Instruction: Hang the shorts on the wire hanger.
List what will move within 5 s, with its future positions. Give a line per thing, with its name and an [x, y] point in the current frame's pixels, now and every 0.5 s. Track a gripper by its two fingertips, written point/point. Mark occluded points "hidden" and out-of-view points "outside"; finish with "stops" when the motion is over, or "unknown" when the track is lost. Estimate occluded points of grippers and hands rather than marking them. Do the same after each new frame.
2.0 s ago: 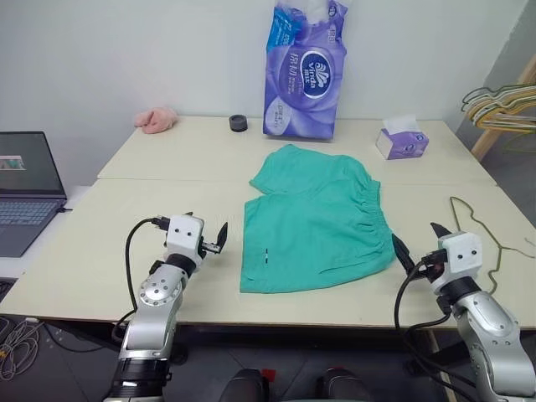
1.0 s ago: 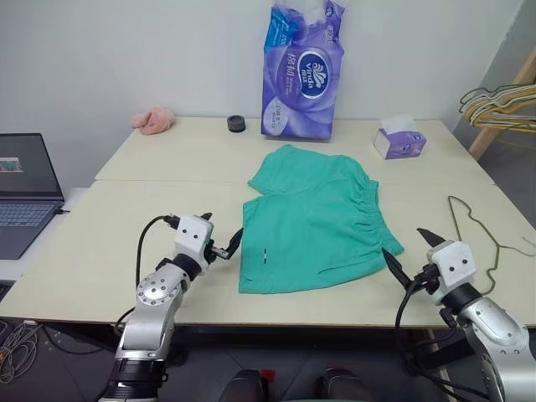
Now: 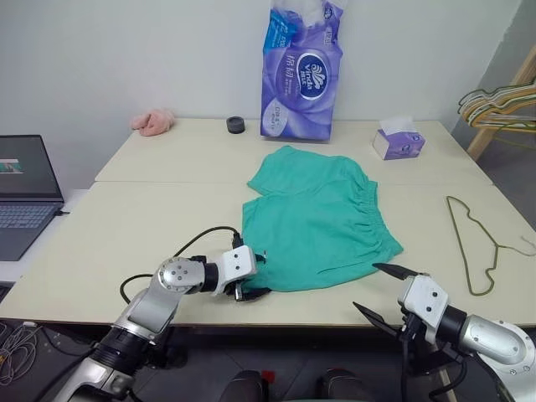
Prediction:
green shorts: [313, 222] [309, 218] [309, 215] [301, 234] [300, 254] [299, 263] [299, 263] [296, 265] stops
olive green wire hanger: [480, 245] [474, 243] [473, 243] [473, 243] [473, 243] [473, 243] [473, 243] [466, 238] [461, 239] [452, 233] [380, 193]
left gripper: [265, 258]/[272, 290] [264, 264]/[268, 273] [260, 260]/[264, 265] [246, 298]/[250, 303] [249, 324]/[251, 337] [264, 311]/[263, 349] [306, 220]/[320, 257] [317, 219]/[331, 259] [317, 220]/[330, 260] [314, 219]/[328, 257] [253, 162]/[276, 183]
right gripper: [352, 301]/[372, 265] [365, 280]/[377, 245] [367, 265]/[366, 237] [366, 278]/[364, 269] [371, 294]/[369, 289] [397, 321]/[388, 292] [443, 258]/[475, 244] [469, 261]/[499, 250] [462, 267]/[487, 257] [459, 273]/[461, 269] [418, 238]/[420, 234]

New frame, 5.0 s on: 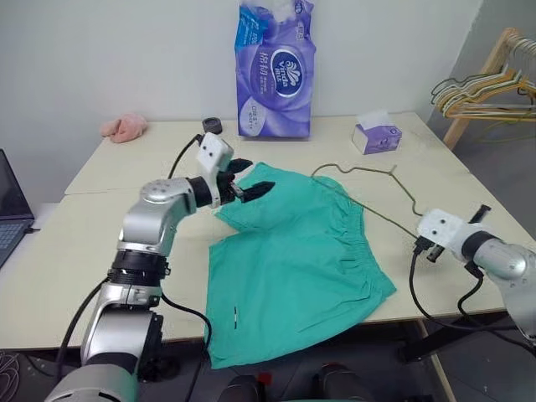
olive green wire hanger: [380, 193] [312, 193] [304, 214] [300, 219] [303, 217] [327, 224] [329, 246] [327, 254] [359, 251] [399, 249] [432, 247]
left gripper: [253, 162]/[276, 183] [251, 199]/[265, 219] [265, 226]/[274, 250] [269, 250]/[271, 255] [274, 246]/[276, 250] [284, 248]/[286, 254] [283, 261]/[284, 267] [283, 266]/[284, 272] [275, 253]/[277, 263] [265, 236]/[268, 251] [259, 221]/[263, 240]
right gripper: [418, 238]/[420, 234] [368, 207]/[366, 203] [359, 218]/[358, 213] [357, 219]/[355, 214] [351, 243]/[354, 210] [359, 250]/[373, 212] [363, 287]/[368, 254] [367, 282]/[368, 277] [388, 288]/[389, 284] [414, 296]/[415, 292] [435, 302]/[435, 299]

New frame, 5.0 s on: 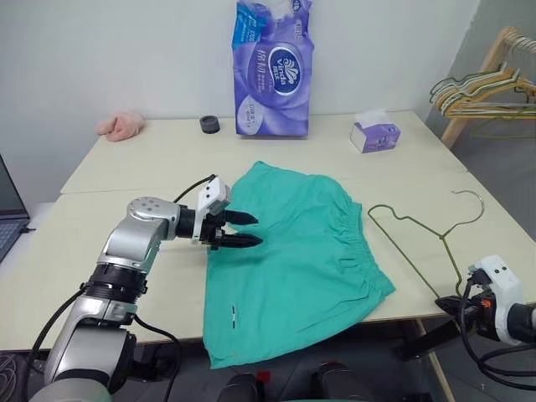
green shorts: [292, 266] [292, 266] [291, 265] [290, 265] [290, 265] [290, 265] [290, 265] [288, 264] [287, 262] [284, 260] [278, 251]
olive green wire hanger: [432, 247] [424, 246] [415, 246] [423, 249] [418, 259] [422, 259] [430, 267] [412, 260] [392, 246] [381, 232] [367, 213]
left gripper: [259, 221]/[263, 240] [256, 217]/[261, 236] [253, 213]/[260, 232] [254, 215]/[261, 234] [256, 218]/[263, 236] [258, 219]/[265, 238] [257, 217]/[264, 236] [256, 216]/[263, 236] [255, 213]/[263, 231] [252, 200]/[261, 217] [247, 189]/[257, 206]
right gripper: [435, 302]/[435, 299] [431, 300]/[432, 297] [427, 299]/[428, 295] [434, 305]/[435, 301] [428, 316]/[429, 312] [430, 316]/[431, 312] [441, 327]/[441, 323] [424, 318]/[425, 315] [402, 300]/[403, 298] [383, 282]/[383, 279] [360, 257]/[361, 254]

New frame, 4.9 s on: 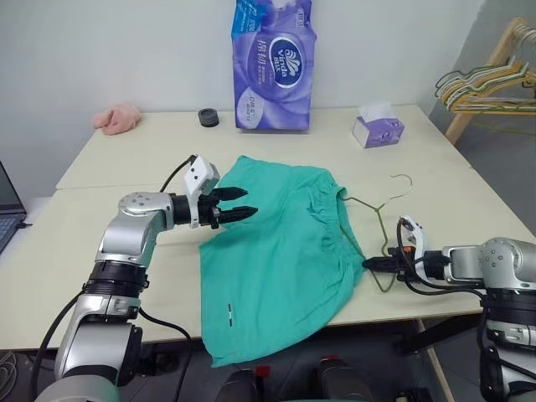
green shorts: [279, 254] [277, 246] [273, 249] [269, 244] [266, 244] [263, 245] [261, 247] [259, 249] stops
olive green wire hanger: [369, 221] [356, 191] [336, 202] [326, 188] [310, 193] [296, 198] [290, 197] [285, 197] [279, 195] [276, 190] [273, 186]
left gripper: [248, 193]/[258, 209] [243, 178]/[256, 193] [239, 173]/[253, 187] [226, 165]/[240, 180] [241, 159]/[249, 186] [255, 163]/[255, 200] [253, 177]/[254, 202] [250, 191]/[253, 204] [247, 202]/[250, 205] [245, 199]/[248, 202] [242, 196]/[245, 199]
right gripper: [362, 265]/[363, 262] [354, 236]/[355, 233] [346, 248]/[347, 244] [336, 229]/[337, 226] [332, 228]/[333, 225] [327, 228]/[329, 224] [345, 231]/[351, 218] [363, 234]/[373, 211] [366, 239]/[389, 210] [351, 236]/[366, 213] [337, 234]/[343, 217]

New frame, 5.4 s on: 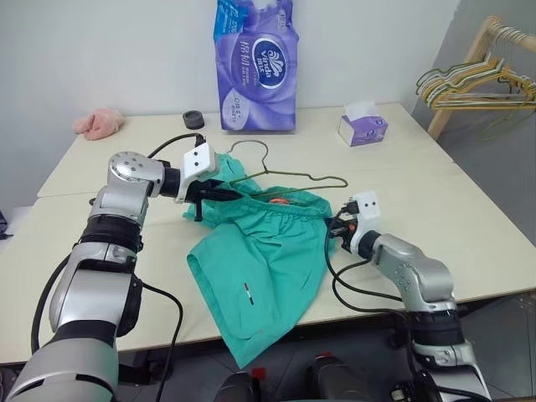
green shorts: [258, 251] [264, 255] [265, 257] [263, 256] [264, 255] [265, 253] [266, 250] [270, 251] [276, 251] [278, 249] [280, 249]
olive green wire hanger: [271, 182] [267, 194] [257, 207] [254, 211] [256, 208] [257, 205] [258, 202] [259, 203] [260, 205] [262, 204] [267, 205]
left gripper: [240, 194]/[243, 197] [235, 207]/[238, 210] [224, 215]/[226, 218] [220, 216]/[223, 219] [224, 214]/[226, 216] [225, 211]/[227, 214] [225, 209]/[228, 212] [226, 209]/[228, 212] [227, 211]/[229, 214] [228, 209]/[231, 213] [234, 210]/[236, 213]
right gripper: [325, 232]/[324, 219] [341, 225]/[342, 221] [358, 221]/[360, 217] [351, 225]/[358, 219] [331, 224]/[346, 213] [314, 227]/[332, 210] [315, 225]/[323, 216] [330, 222]/[331, 219] [340, 220]/[342, 216] [334, 215]/[336, 211] [325, 218]/[330, 209]

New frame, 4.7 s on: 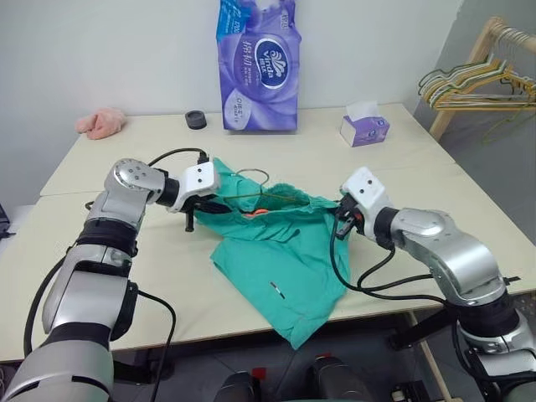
green shorts: [278, 248] [281, 249] [285, 250] [286, 252] [288, 254] [291, 255] [308, 255] [346, 252] [407, 241] [491, 227] [513, 223]
olive green wire hanger: [263, 203] [269, 206] [275, 209] [278, 209] [280, 208] [289, 212] [321, 207] [394, 203] [469, 203] hidden hidden
left gripper: [229, 208]/[232, 211] [236, 211]/[239, 214] [243, 214]/[246, 217] [244, 205]/[248, 214] [243, 190]/[249, 208] [224, 190]/[229, 210] [236, 181]/[243, 199] [280, 176]/[288, 197] [359, 169]/[367, 196] [427, 151]/[438, 184] [452, 133]/[466, 168]
right gripper: [327, 213]/[330, 209] [324, 221]/[331, 209] [321, 229]/[332, 209] [317, 231]/[323, 209] [315, 230]/[319, 221] [321, 235]/[323, 231] [341, 240]/[343, 237] [390, 248]/[392, 245] [442, 250]/[444, 246] outside outside

